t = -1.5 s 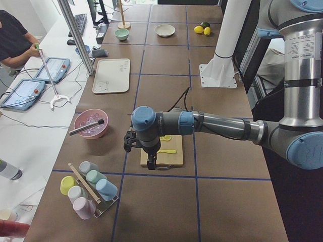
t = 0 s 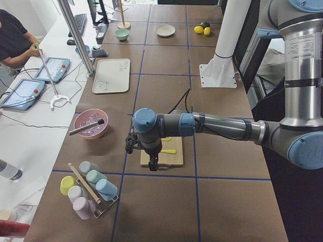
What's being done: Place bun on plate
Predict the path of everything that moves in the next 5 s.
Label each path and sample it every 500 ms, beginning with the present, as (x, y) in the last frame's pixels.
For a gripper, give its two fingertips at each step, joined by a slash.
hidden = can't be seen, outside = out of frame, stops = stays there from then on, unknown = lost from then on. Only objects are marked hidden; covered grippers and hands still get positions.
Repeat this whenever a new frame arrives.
cream round plate: (165, 30) (165, 30) (165, 30) (165, 30) (165, 30) (164, 31) (162, 31) (160, 33) (159, 49) (159, 59) (161, 68)
robot's left gripper: (156, 168)/(158, 150) (155, 166)/(158, 148) (154, 165)/(157, 148) (154, 165)/(157, 147) (154, 165)/(157, 147) (153, 164)/(157, 147) (153, 164)/(156, 146) (155, 162)/(158, 145) (155, 161)/(159, 144) stops
robot's right gripper: (173, 3)/(173, 0) (171, 9)/(171, 6) (168, 19)/(169, 16) (166, 24)/(168, 21) (165, 28)/(167, 25) (165, 29)/(167, 26) (165, 28)/(165, 28) (163, 28)/(163, 28) (161, 45)/(161, 45) (161, 60)/(161, 60) (163, 65)/(163, 65)

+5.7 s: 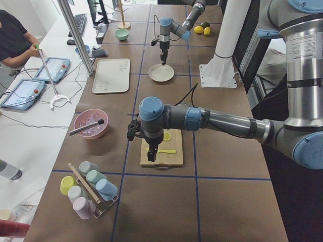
small white bun: hidden hidden (163, 123) (163, 123) (163, 123) (163, 123) (163, 122) (163, 120) (165, 99) (167, 78) (166, 72)
robot's left gripper: (154, 159)/(158, 142) (152, 155)/(157, 139) (154, 140)/(158, 126) (159, 127)/(164, 115) (160, 126)/(165, 116) (160, 128)/(165, 118) (160, 128)/(164, 119) (161, 123)/(162, 121) (161, 106)/(162, 105) (167, 79)/(167, 78) (168, 71)/(168, 70)
robot's right gripper: (163, 66)/(164, 64) (159, 52)/(162, 48) (162, 31)/(164, 27) (166, 17)/(166, 13) stops

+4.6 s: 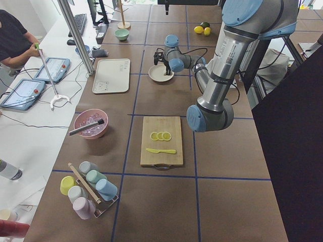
robot's left gripper: (168, 76)/(168, 74) (168, 72)/(168, 70) (165, 72)/(165, 71) (164, 74)/(164, 72) (164, 75)/(164, 72) (164, 76)/(164, 69) (164, 76)/(164, 68) (161, 73)/(162, 64) (156, 82)/(159, 73) (143, 115)/(151, 104) (133, 150)/(143, 136)
robot's right gripper: (167, 16)/(167, 12) (167, 15)/(167, 12) (167, 15)/(167, 12) (167, 15)/(167, 12) (167, 15)/(167, 12) (167, 15)/(167, 12) (167, 15)/(167, 12) (167, 15)/(167, 12) (167, 12)/(167, 8) (169, 7)/(168, 3) (173, 5)/(172, 1)

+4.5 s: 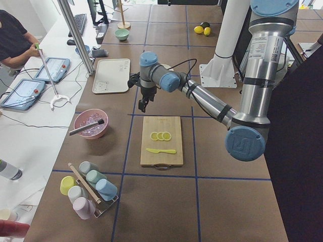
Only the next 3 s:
robot's left gripper: (144, 112)/(152, 102) (133, 148)/(143, 135) (134, 168)/(141, 150) (136, 171)/(142, 153) (134, 170)/(140, 152) (133, 172)/(140, 154) (138, 178)/(144, 160)

